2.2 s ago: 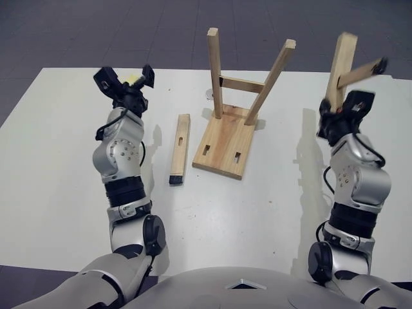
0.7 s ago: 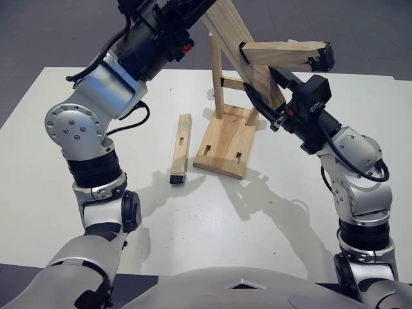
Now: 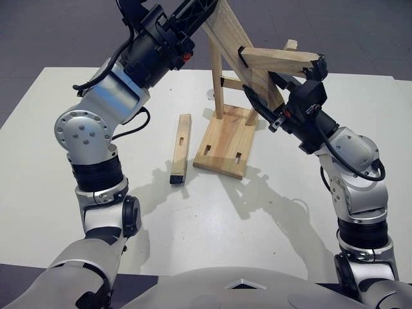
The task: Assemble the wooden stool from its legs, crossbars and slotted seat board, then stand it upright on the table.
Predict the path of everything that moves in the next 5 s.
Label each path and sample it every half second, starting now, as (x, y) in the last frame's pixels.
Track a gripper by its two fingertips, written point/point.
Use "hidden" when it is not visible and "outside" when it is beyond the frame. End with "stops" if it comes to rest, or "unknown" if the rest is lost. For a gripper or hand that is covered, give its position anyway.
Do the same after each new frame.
wooden stool seat with two legs and crossbar: (234, 116) (234, 116) (234, 116) (234, 116) (234, 116) (236, 116) (238, 118) (246, 120) (255, 122) (259, 123) (258, 124)
wooden leg with attached crossbar: (253, 55) (229, 75) (191, 104) (190, 106) (186, 109) (191, 113) (201, 122) (207, 124) (211, 125) stops
left gripper: (205, 0)/(219, 0) (186, 26)/(200, 24) (158, 68)/(171, 63) (158, 71)/(171, 67) (154, 75)/(167, 71) (161, 80)/(173, 76) (177, 94)/(191, 90) (183, 101)/(206, 99) (186, 105)/(220, 107) (164, 97)/(203, 99) (139, 98)/(177, 99)
right gripper: (243, 86)/(268, 71) (245, 114)/(272, 93) (252, 151)/(280, 127) (251, 144)/(282, 125) (250, 141)/(282, 123) (246, 140)/(278, 122) (239, 144)/(268, 120) (233, 145)/(261, 122) (228, 145)/(255, 124) (236, 149)/(262, 123) (250, 151)/(278, 120)

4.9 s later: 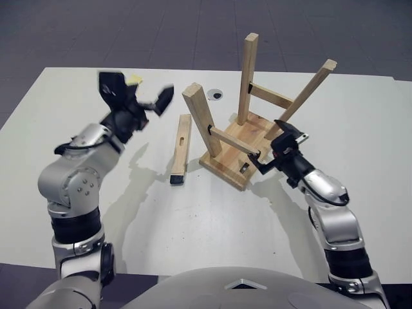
slotted wooden leg: (180, 149) (180, 149) (186, 149) (176, 129) (144, 77) (145, 2) (191, 5) (201, 9) (208, 11) (248, 8) (296, 4)
left gripper: (133, 85)/(173, 86) (160, 150)/(194, 153) (167, 159)/(187, 163) (159, 150)/(173, 153) (131, 113)/(150, 111) (125, 14)/(156, 20) (164, 11)/(194, 29) (173, 20)/(201, 40) (178, 24)/(204, 45) (146, 14)/(187, 26) (104, 0)/(167, 0)
right gripper: (248, 154)/(275, 120) (256, 140)/(291, 118) (258, 131)/(295, 109) (265, 113)/(303, 95) (277, 80)/(314, 71) (271, 0)/(313, 0) (263, 0)/(299, 0) (260, 0)/(288, 0) (257, 0)/(279, 0) (303, 0)/(325, 0) (362, 0)/(384, 0)

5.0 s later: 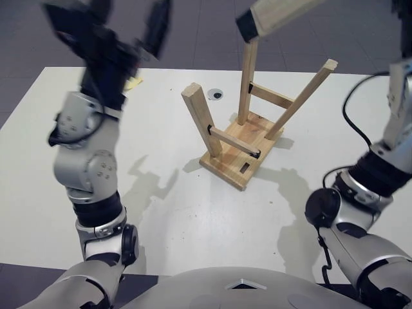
wooden stool seat with two legs and crossbar: (258, 124) (257, 124) (257, 124) (262, 114) (264, 110) (266, 108) (268, 110) (269, 112) (270, 112) (267, 112) (263, 111)
wooden leg with attached crossbar: (210, 124) (209, 124) (210, 124) (230, 120) (239, 118) (245, 119) (250, 122) (251, 125) (251, 124) (241, 121) (230, 116)
slotted wooden leg: (296, 4) (320, 91) (290, 129) (301, 114) (303, 108) (306, 105) (315, 111) (322, 119) (326, 123) (329, 124) (332, 124)
left gripper: (104, 0)/(167, 0) (5, 37)/(24, 7) (44, 46)/(65, 17) (54, 49)/(77, 21) (88, 53)/(114, 26) (112, 58)/(140, 33) (114, 62)/(142, 38) (112, 64)/(140, 39) (109, 66)/(136, 42) stops
right gripper: (362, 0)/(384, 0) (329, 50)/(351, 61) (301, 94)/(315, 99) (311, 77)/(325, 84) (312, 70)/(327, 78) (315, 68)/(330, 77) (326, 76)/(339, 86) (335, 88)/(348, 98) (341, 95)/(354, 107) (349, 96)/(359, 108) (356, 96)/(365, 109)

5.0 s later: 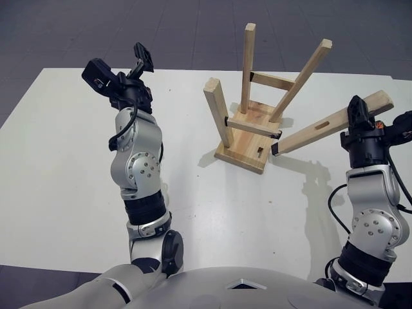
wooden stool seat with two legs and crossbar: (263, 111) (263, 111) (270, 107) (272, 105) (275, 104) (277, 103) (277, 102) (274, 100) stops
wooden leg with attached crossbar: (230, 116) (230, 116) (254, 119) (260, 119) (263, 116) (265, 114) (268, 113) (267, 111) (268, 110) (265, 110) (261, 109)
slotted wooden leg: (332, 124) (320, 132) (331, 122) (333, 119) (330, 117) (326, 115) (324, 115) (323, 111) (325, 110) (323, 111) (321, 111)
left gripper: (111, 67)/(138, 42) (107, 69)/(133, 45) (107, 71)/(132, 47) (112, 70)/(138, 47) (113, 68)/(140, 44) (114, 65)/(141, 41) (121, 66)/(150, 44) (134, 67)/(164, 47) stops
right gripper: (356, 96)/(365, 109) (346, 107)/(354, 119) (355, 94)/(364, 107) (353, 92)/(363, 105) (346, 91)/(357, 102) (339, 88)/(351, 98) (328, 95)/(344, 104) (314, 101)/(336, 108) (367, 29)/(406, 42) (374, 6)/(404, 20) (367, 30)/(397, 49)

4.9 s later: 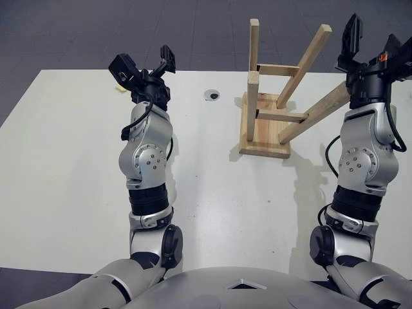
wooden stool seat with two legs and crossbar: (274, 99) (276, 99) (274, 99) (274, 99) (274, 97) (267, 95) (255, 97) (244, 99) (237, 102) (229, 104) (225, 108)
wooden leg with attached crossbar: (261, 109) (263, 108) (257, 106) (261, 107) (265, 105) (250, 97) (218, 90) (196, 84) (186, 80) (177, 77) (178, 73)
slotted wooden leg: (321, 111) (321, 112) (315, 113) (318, 111) (320, 108) (301, 108) (260, 109) (227, 110) (204, 109) (180, 108) (165, 106)
left gripper: (134, 65)/(165, 45) (126, 70)/(161, 60) (191, 89)/(240, 80) (175, 86)/(219, 79) (201, 82)/(246, 89) (184, 76)/(226, 87) (128, 89)/(166, 82) (98, 92)/(135, 77) (107, 81)/(148, 72) (117, 69)/(161, 66) (89, 74)/(133, 64)
right gripper: (355, 14)/(393, 35) (411, 91)/(411, 105) (341, 103)/(389, 111) (355, 105)/(403, 119) (341, 106)/(389, 111) (315, 102)/(363, 89) (278, 87)/(324, 61) (257, 76)/(301, 40) (262, 70)/(303, 31) (267, 64)/(305, 21) (289, 53)/(341, 15)

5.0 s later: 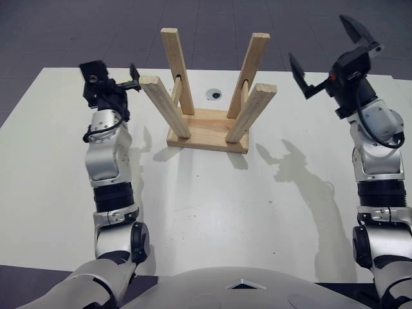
wooden stool seat with two legs and crossbar: (225, 108) (227, 109) (225, 108) (226, 108) (226, 123) (221, 128) (214, 130) (207, 132) stops
wooden leg with attached crossbar: (178, 73) (180, 74) (178, 73) (177, 76) (181, 89) (179, 102) (174, 115) (170, 127) stops
slotted wooden leg: (165, 106) (166, 106) (165, 106) (167, 108) (168, 115) (167, 112) (165, 106) (163, 101) stops
left gripper: (89, 74)/(133, 64) (91, 60)/(111, 73) (145, 79)/(165, 98) (148, 88)/(163, 97) (151, 89)/(165, 98) (154, 85)/(166, 89) (157, 78)/(166, 79) (160, 72)/(166, 68) (156, 65)/(162, 56) (128, 44)/(137, 25) (93, 48)/(110, 50)
right gripper: (289, 53)/(341, 15) (305, 63)/(333, 33) (265, 98)/(281, 68) (257, 103)/(272, 85) (256, 105)/(270, 92) (248, 95)/(260, 87) (238, 82)/(247, 79) (227, 68)/(234, 71) (226, 61)/(234, 66) (238, 45)/(254, 52) (276, 39)/(301, 34)

